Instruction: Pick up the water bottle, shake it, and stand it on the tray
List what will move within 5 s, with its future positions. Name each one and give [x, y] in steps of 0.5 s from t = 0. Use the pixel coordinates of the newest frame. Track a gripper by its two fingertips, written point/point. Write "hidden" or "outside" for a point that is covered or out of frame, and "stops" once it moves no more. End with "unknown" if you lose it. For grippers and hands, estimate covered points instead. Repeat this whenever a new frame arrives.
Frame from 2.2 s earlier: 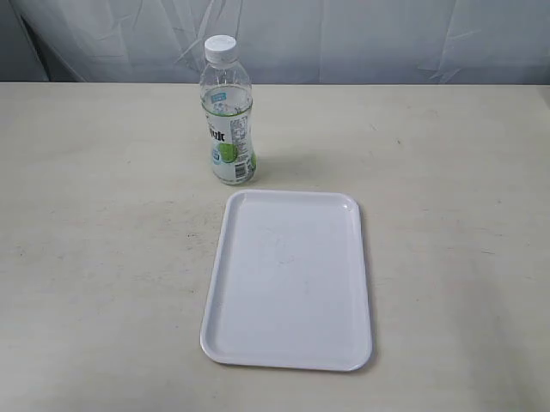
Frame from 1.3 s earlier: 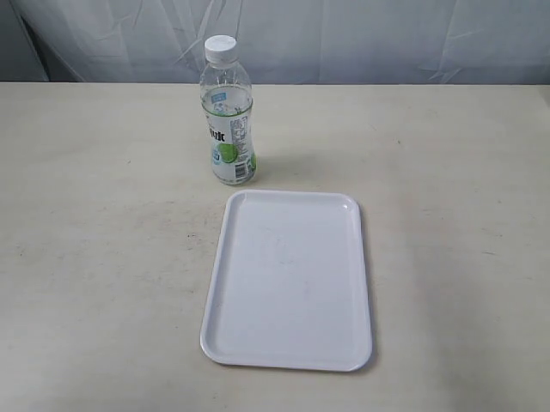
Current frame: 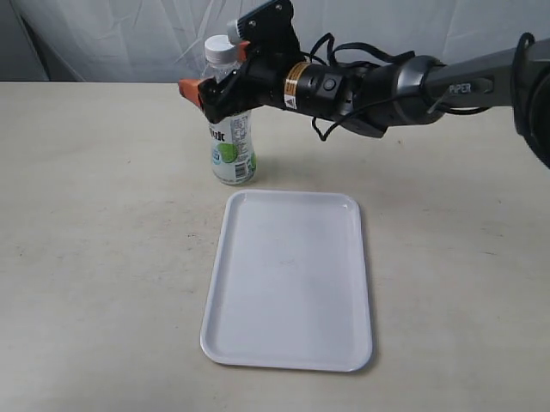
clear water bottle with white cap: [229, 116] [229, 116] [229, 111] [246, 53] [258, 65] [257, 50] [270, 176] [268, 158] [309, 145] [301, 174] [298, 209]
robot's right gripper: [185, 91]/[235, 55] [189, 118]/[237, 85] [200, 107]/[236, 88] outside [231, 139]/[277, 110] outside [223, 166]/[270, 139] [201, 168]/[253, 143] [269, 141]/[321, 124] [256, 144]/[312, 122] [259, 200]/[309, 177]

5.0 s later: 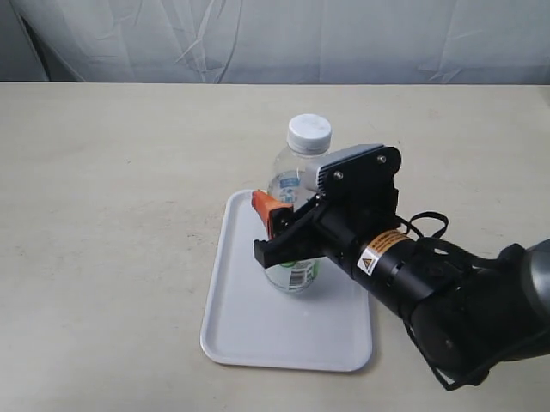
clear water bottle with white cap: [298, 209] [290, 221] [290, 221] [284, 228] stops
robot's right gripper: [259, 200]/[309, 177] [241, 230]/[287, 195] [251, 218]/[299, 189] [234, 229]/[302, 181] [237, 162]/[318, 116] [254, 72]/[358, 23] [338, 63]/[342, 61] [392, 36]/[396, 36] outside outside outside

